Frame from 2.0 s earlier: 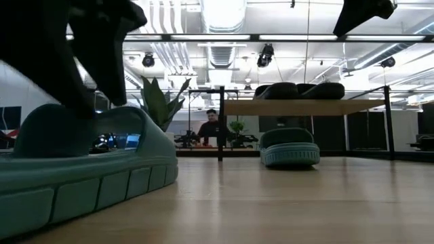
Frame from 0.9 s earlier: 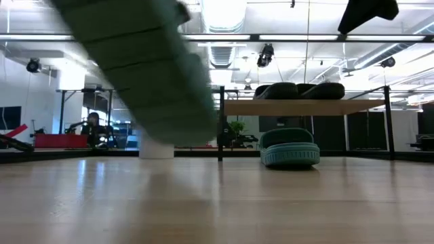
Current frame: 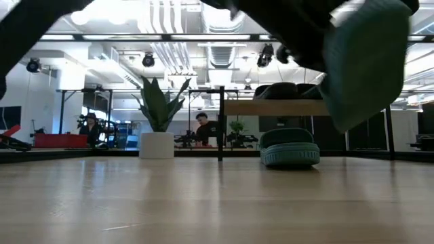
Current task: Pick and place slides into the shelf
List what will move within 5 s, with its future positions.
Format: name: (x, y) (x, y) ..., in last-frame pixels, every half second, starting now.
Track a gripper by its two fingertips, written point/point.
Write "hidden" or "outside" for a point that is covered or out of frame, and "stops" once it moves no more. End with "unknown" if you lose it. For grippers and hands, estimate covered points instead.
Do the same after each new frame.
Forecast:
green slide sandal: (366, 64) (357, 119) (379, 141) (388, 150) (388, 150) (387, 150) (384, 150) (364, 147) (351, 147) stops
robot's left gripper: (352, 71)/(352, 71) (352, 99)/(358, 101) (345, 79)/(362, 80) (266, 61)/(277, 59) (191, 40)/(200, 37) (156, 55)/(162, 50) (148, 48)/(152, 41) (154, 43)/(159, 34) (155, 42)/(160, 34) (151, 52)/(154, 41) (180, 80)/(181, 68)
robot's right gripper: (357, 24)/(359, 26) (362, 33)/(363, 34) (366, 36)/(367, 38) (424, 43)/(424, 46) outside outside outside (424, 159)/(424, 159) (378, 157)/(378, 157) (363, 132)/(363, 132) (316, 63)/(316, 63)

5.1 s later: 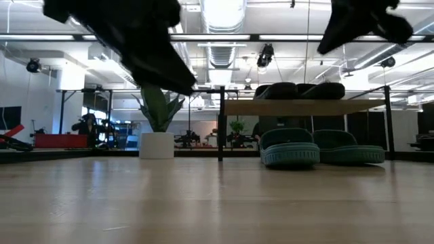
green slide sandal: (290, 148) (290, 148) (287, 147) (285, 147) (283, 147) stops
robot's left gripper: (195, 88)/(198, 78) (268, 124)/(278, 115) (290, 142)/(295, 139) (285, 141)/(285, 141) (285, 127)/(285, 127) (286, 154)/(286, 154) (305, 152)/(305, 152) (304, 143)/(304, 143) (295, 117)/(295, 117) (216, 101)/(216, 101) (189, 83)/(189, 83)
robot's right gripper: (321, 54)/(321, 54) (320, 7)/(320, 7) (326, 11)/(326, 11) (330, 12)/(330, 12) (330, 13)/(330, 13) (330, 14)/(330, 14) (332, 16)/(332, 16) (342, 29)/(342, 29) (416, 77)/(416, 77) (403, 140)/(403, 140) (380, 162)/(380, 162)

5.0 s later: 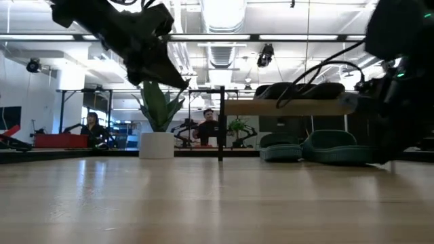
green slide sandal: (340, 147) (327, 146) stops
robot's left gripper: (189, 83)/(189, 83) (187, 87)/(187, 87) (187, 93)/(187, 93) (203, 102)/(203, 102) (264, 116)/(264, 116) (275, 143)/(275, 143) (273, 143)/(273, 143) (272, 142)/(272, 142) (279, 152)/(279, 152) (286, 135)/(286, 135) (273, 40)/(273, 40)
robot's right gripper: (380, 162)/(380, 162) (355, 156)/(355, 156) (353, 156)/(353, 156) (351, 134)/(351, 134) (359, 56)/(359, 56) (362, 55)/(362, 55) (366, 64)/(366, 64) (366, 65)/(366, 65) (367, 65)/(367, 65) (368, 66)/(368, 66) (353, 34)/(353, 34)

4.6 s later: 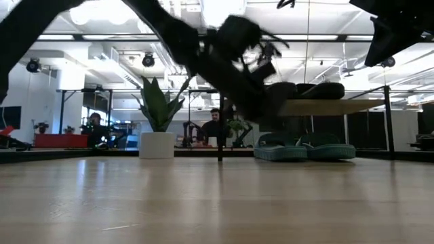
robot's left gripper: (285, 126)/(285, 126) (264, 32)/(264, 32) outside outside outside outside (134, 17)/(134, 17) (119, 38)/(119, 38) (115, 35)/(115, 35) (115, 38)/(115, 38) (116, 40)/(116, 40)
robot's right gripper: (368, 65)/(368, 65) (355, 36)/(355, 36) (325, 22)/(325, 22) (349, 24)/(349, 24) (352, 20)/(352, 20) (375, 4)/(375, 4) outside outside (366, 25)/(366, 25) (356, 52)/(356, 52) (353, 50)/(353, 50)

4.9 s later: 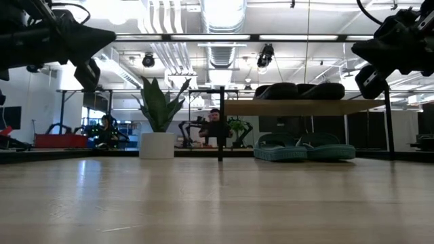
robot's right gripper: (354, 49)/(354, 49) (349, 61)/(349, 61) (348, 65)/(348, 65) stops

